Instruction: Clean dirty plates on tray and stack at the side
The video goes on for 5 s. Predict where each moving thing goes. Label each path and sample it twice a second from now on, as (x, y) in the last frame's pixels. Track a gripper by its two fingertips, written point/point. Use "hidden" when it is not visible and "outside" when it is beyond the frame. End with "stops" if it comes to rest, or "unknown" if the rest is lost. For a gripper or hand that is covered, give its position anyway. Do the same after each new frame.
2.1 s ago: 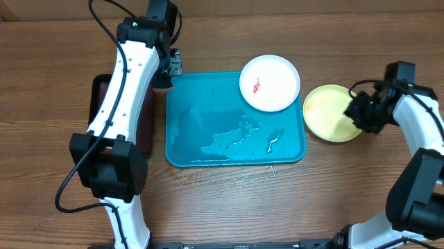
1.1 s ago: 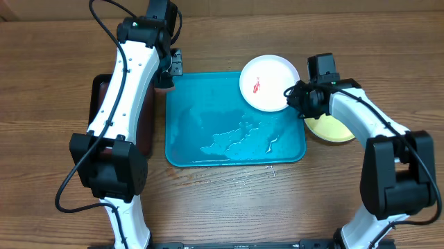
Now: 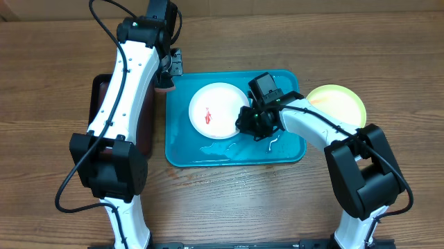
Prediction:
white plate: (219, 111) (214, 104) (216, 104) (218, 104) (220, 104) (219, 103) (214, 105) (210, 108) stops
green and pink sponge: (164, 84) (164, 84) (166, 83) (168, 82) (169, 82) (169, 82) (170, 82) (183, 85) (193, 104) (198, 113) (200, 112)
robot's left gripper: (164, 75)/(164, 75) (164, 75)/(164, 75) (165, 75)/(165, 75) (165, 74)/(166, 74) (169, 73)/(169, 73) (169, 73)/(169, 73) (169, 73)/(169, 73) (183, 75)/(183, 75) (196, 97)/(196, 97) (197, 109)/(197, 109) (208, 104)/(208, 104)
robot's right gripper: (239, 127)/(245, 129) (239, 104)/(247, 106) (237, 101)/(244, 102) (243, 90)/(251, 91) (249, 95)/(258, 96) (250, 101)/(253, 102) (245, 113)/(245, 113) (240, 114)/(240, 114) stops

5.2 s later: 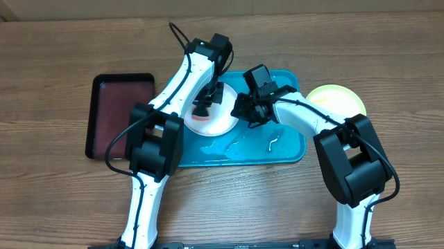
green and pink sponge: (201, 112) (200, 114) (197, 114) (194, 114) (204, 115) (207, 113) (207, 110) (207, 107) (200, 108) (194, 109) (187, 109)
robot's left gripper: (200, 105)/(201, 105) (206, 106)/(206, 106) (192, 107)/(192, 107) (197, 108)/(197, 108) (209, 108)/(209, 108) (206, 112)/(206, 112) (187, 108)/(188, 108) (212, 101)/(212, 101) (188, 108)/(188, 108) (215, 102)/(216, 102) (182, 103)/(182, 103)

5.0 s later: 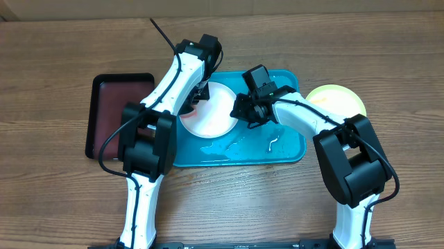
white plate: (209, 110) (222, 102) (236, 94) (250, 84) (263, 73) (255, 97) (314, 88) (332, 98) (334, 112) stops
green and pink sponge: (187, 109) (186, 107) (185, 105) (185, 103) (185, 102) (182, 103) (150, 90) (134, 90) (124, 96) (122, 110) (121, 120)
robot's left gripper: (182, 103)/(182, 103) (186, 73)/(186, 73) (179, 85)/(179, 85) (184, 95)/(184, 95) (184, 94)/(185, 94) (182, 96)/(183, 96) (143, 77)/(143, 77) (123, 83)/(123, 83) (120, 87)/(120, 87) (110, 101)/(110, 101) (120, 118)/(124, 118)
robot's right gripper: (241, 114)/(241, 114) (240, 118)/(240, 118) (266, 108)/(266, 108) (280, 97)/(280, 97) (290, 88)/(290, 88) (282, 105)/(282, 105) (344, 101)/(344, 101) (373, 125)/(373, 125) (342, 119)/(354, 128) (292, 112)/(313, 119) (285, 113)/(308, 120)

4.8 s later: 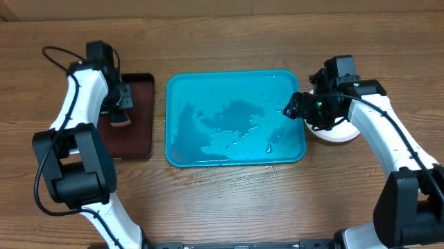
robot's left gripper: (119, 112)/(120, 112) (101, 112)/(133, 111) (76, 24)/(123, 27) (76, 20)/(124, 23) (76, 20)/(124, 23) (76, 20)/(124, 23) (76, 20)/(124, 23) (76, 20)/(124, 23) (76, 20)/(124, 23) (76, 20)/(124, 23) (62, 29)/(114, 32)
robot's right gripper: (285, 113)/(307, 120) (283, 111)/(312, 119) (295, 64)/(330, 67) (333, 53)/(385, 43) (342, 60)/(394, 57) (351, 64)/(409, 54) (337, 104)/(387, 93) (310, 143)/(349, 131) (306, 148)/(342, 137) stops

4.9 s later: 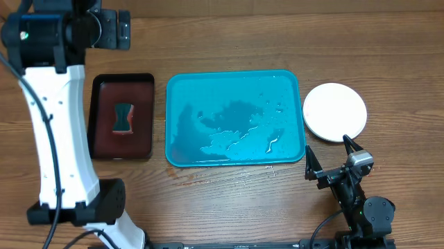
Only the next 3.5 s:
robot's left gripper: (71, 26)/(120, 29) outside/(52, 89) (67, 120)/(118, 117) (103, 134)/(146, 134) (117, 146)/(156, 147) stops

